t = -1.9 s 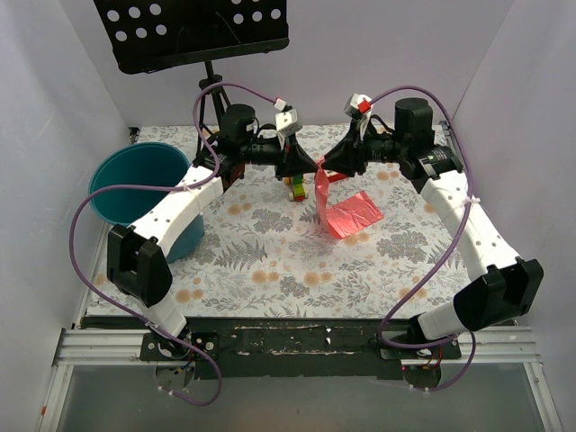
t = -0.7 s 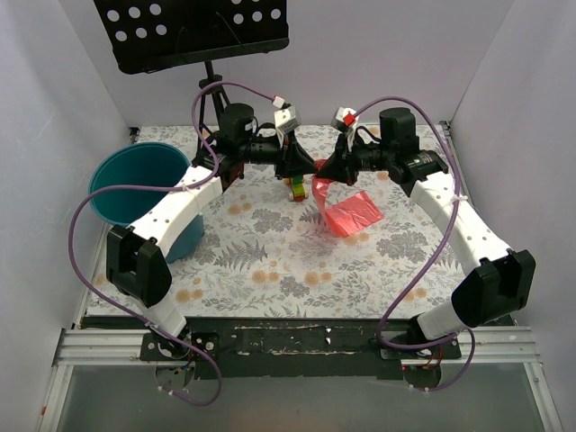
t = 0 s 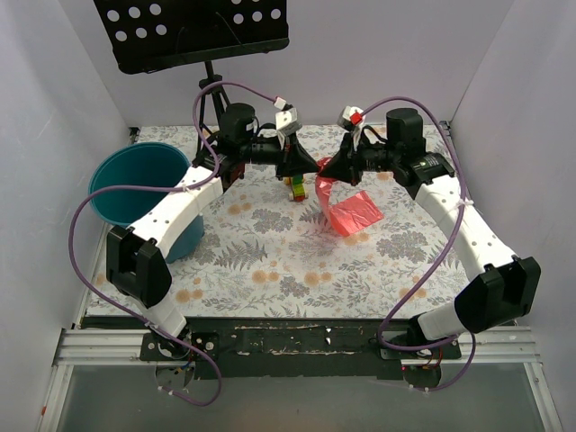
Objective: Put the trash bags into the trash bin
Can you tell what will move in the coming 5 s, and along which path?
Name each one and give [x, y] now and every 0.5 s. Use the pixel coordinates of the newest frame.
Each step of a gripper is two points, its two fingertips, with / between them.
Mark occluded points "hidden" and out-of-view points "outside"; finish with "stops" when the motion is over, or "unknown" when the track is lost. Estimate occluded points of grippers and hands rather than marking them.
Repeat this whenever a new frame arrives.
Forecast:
robot's right gripper: [319, 172]/[319, 172] [326, 171]/[326, 171] [322, 172]/[322, 172] [319, 170]/[319, 170] [320, 169]/[320, 169] [325, 168]/[325, 168] [322, 169]/[322, 169] [324, 175]/[327, 167] [323, 171]/[326, 163] [320, 166]/[320, 166] [331, 164]/[331, 164]

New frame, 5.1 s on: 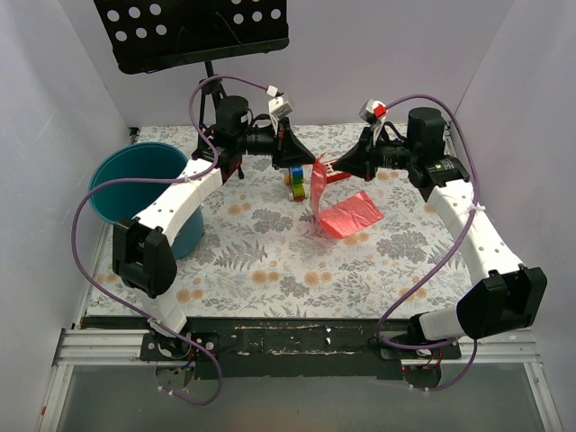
robot's left gripper: [316, 160]/[316, 161] [318, 157]/[319, 158] [319, 160]/[319, 160] [313, 156]/[313, 157] [312, 156]/[312, 157] [313, 157]/[313, 158] [313, 158]/[313, 158] [310, 156]/[312, 160] [323, 164]/[323, 169] stops
robot's right gripper: [332, 165]/[332, 165] [318, 169]/[321, 164] [313, 166]/[313, 166] [320, 166]/[320, 166] [320, 167]/[324, 158] [309, 167]/[312, 160] [312, 165]/[312, 165] [321, 167]/[321, 167] [318, 170]/[318, 170] stops

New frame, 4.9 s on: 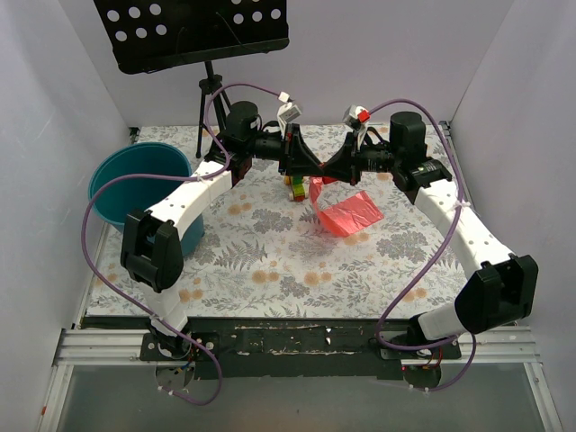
robot's left gripper: [323, 168]/[323, 171] [319, 159]/[320, 165] [323, 163]/[324, 167] [324, 167]/[324, 168] [313, 161]/[313, 162] [324, 165]/[323, 171] [326, 168]/[325, 171] [321, 161]/[322, 169] [321, 172]/[321, 176] [315, 165]/[314, 173] [320, 170]/[319, 172]

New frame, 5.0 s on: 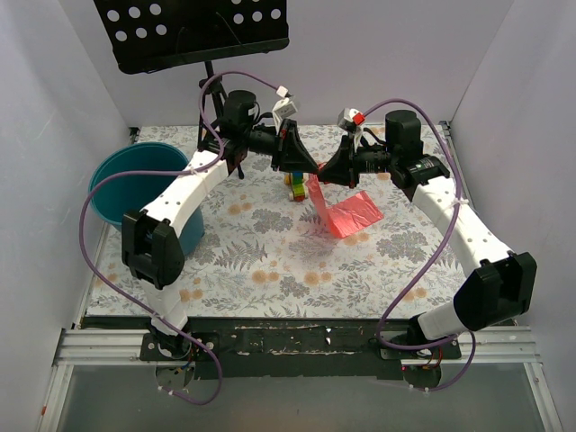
robot's left gripper: [319, 170]/[319, 172] [307, 172]/[307, 172] [306, 172]/[306, 173] [306, 173]/[306, 174] [301, 171]/[301, 171] [300, 171]/[300, 172] [300, 172]/[300, 173] [298, 172]/[298, 172] [302, 165]/[302, 172] [306, 171]/[304, 185] [309, 176]/[308, 178]
robot's right gripper: [313, 176]/[313, 176] [333, 174]/[333, 174] [312, 182]/[315, 170] [303, 175]/[303, 175] [305, 175]/[305, 175] [307, 177]/[309, 169] [298, 176]/[298, 176] [306, 176]/[306, 176] [306, 177]/[306, 177] [303, 186]/[303, 186] [304, 182]/[304, 182]

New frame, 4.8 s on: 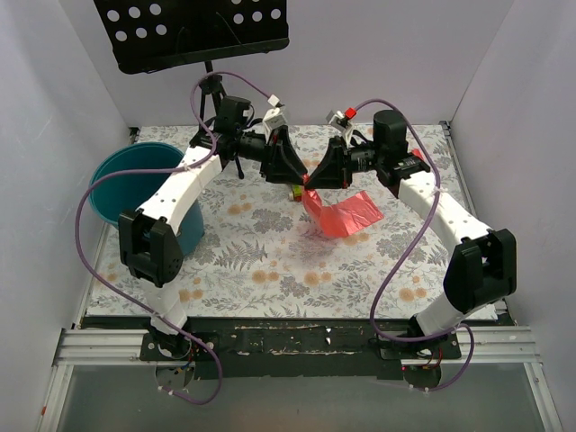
robot's left gripper: [308, 173]/[306, 182] [309, 180]/[309, 181] [301, 174]/[301, 175] [300, 170]/[301, 171] [304, 178]/[305, 180] [302, 175]/[302, 177] [311, 173]/[312, 175] [313, 170]/[313, 172] [314, 168]/[315, 170] [319, 174]/[319, 175] [319, 171]/[319, 173]
robot's right gripper: [303, 185]/[303, 185] [304, 184]/[306, 178] [304, 183]/[312, 166] [305, 184]/[311, 172] [307, 178]/[307, 178] [301, 176]/[301, 176] [302, 172]/[302, 172] [309, 174]/[309, 174] [312, 174]/[312, 174] [317, 181]/[317, 181] [318, 177]/[318, 177]

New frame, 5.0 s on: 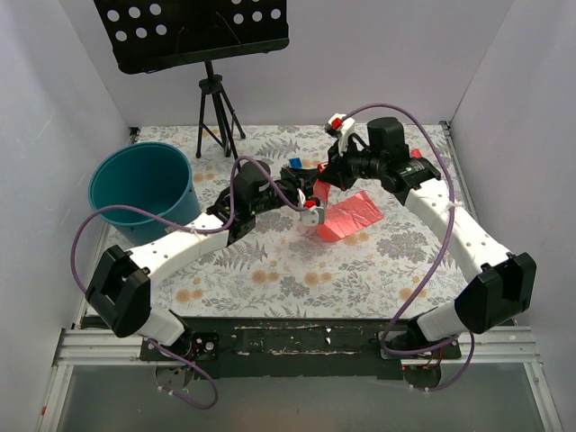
robot's right gripper: [319, 177]/[319, 177] [315, 180]/[315, 180] [321, 185]/[331, 171] [326, 176]/[326, 176] [322, 179]/[322, 179] [315, 182]/[315, 182] [310, 182]/[310, 182] [310, 181]/[310, 181] [312, 184]/[312, 184] [313, 183]/[313, 183] [314, 180]/[314, 180]

